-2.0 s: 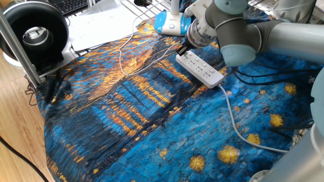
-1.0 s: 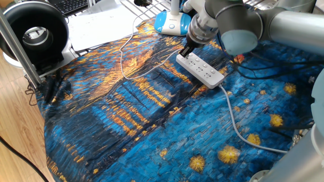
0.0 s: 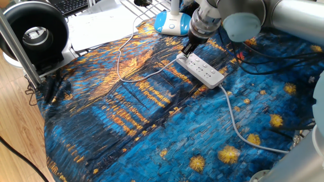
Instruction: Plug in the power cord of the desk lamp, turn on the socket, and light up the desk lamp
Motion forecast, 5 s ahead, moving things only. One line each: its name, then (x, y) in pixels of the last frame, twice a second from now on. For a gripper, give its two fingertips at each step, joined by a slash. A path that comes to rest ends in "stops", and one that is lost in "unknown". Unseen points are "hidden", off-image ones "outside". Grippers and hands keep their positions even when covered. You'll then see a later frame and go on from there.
gripper: (186, 56)/(190, 52) (184, 54)/(189, 50) (178, 50)/(183, 45) (175, 48)/(179, 43) (183, 46)/(187, 39) (178, 47)/(182, 39) (171, 51)/(176, 43) (171, 52)/(176, 45) (172, 54)/(177, 46) (173, 57)/(179, 50) (172, 58)/(178, 51)

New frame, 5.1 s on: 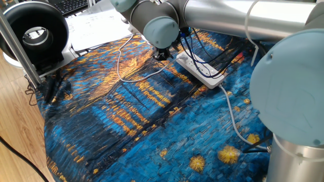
gripper: (172, 58)/(178, 51) (174, 58)/(180, 51) (176, 57)/(181, 50) (172, 57)/(178, 50) (173, 59)/(177, 52) (171, 58)/(176, 51) (169, 59)/(173, 51) (172, 61)/(177, 54) (175, 62)/(180, 55) stops

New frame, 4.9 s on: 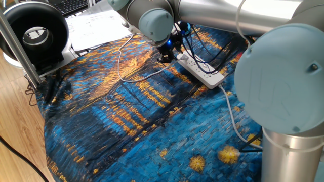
white lamp plug: (183, 57) (183, 57) (183, 57) (184, 58) (184, 58) (185, 58) (186, 59) (187, 62) stops
gripper: (177, 61)/(182, 54) (178, 60)/(182, 53) (179, 61)/(183, 54) (180, 62)/(184, 55) (180, 62)/(185, 55) (181, 63)/(185, 56) (183, 62)/(187, 57) (184, 63)/(188, 58) (184, 63)/(188, 58) (181, 64)/(186, 57) (181, 65)/(186, 58)

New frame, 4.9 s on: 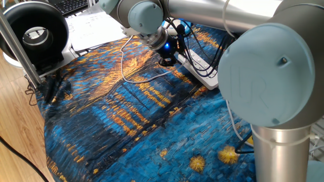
gripper: (181, 65)/(186, 58) (183, 64)/(187, 58) (187, 65)/(191, 59) (187, 63)/(191, 57) (176, 60)/(180, 54) (174, 58)/(178, 52) (174, 63)/(178, 56) (176, 67)/(179, 60) (178, 67)/(180, 60) (178, 72)/(180, 64) (179, 73)/(180, 66)

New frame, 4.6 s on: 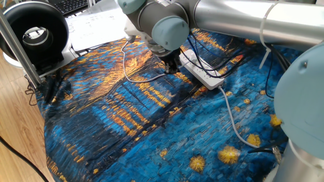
gripper: (178, 73)/(180, 65) (178, 74)/(180, 67) (177, 73)/(178, 71) (174, 73)/(175, 71) (173, 76)/(174, 69) (173, 77)/(174, 69) (171, 74)/(172, 66) (172, 66)/(173, 58) (174, 63)/(177, 55) (173, 66)/(177, 60) (173, 61)/(178, 54)

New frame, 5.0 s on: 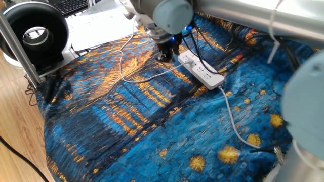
gripper: (173, 61)/(178, 54) (173, 56)/(178, 49) (173, 58)/(178, 51) (181, 62)/(186, 55) (184, 61)/(189, 53) (182, 64)/(188, 57) (181, 62)/(186, 55) (182, 54)/(186, 47) (179, 53)/(183, 45) (178, 58)/(182, 50) (179, 63)/(184, 56)

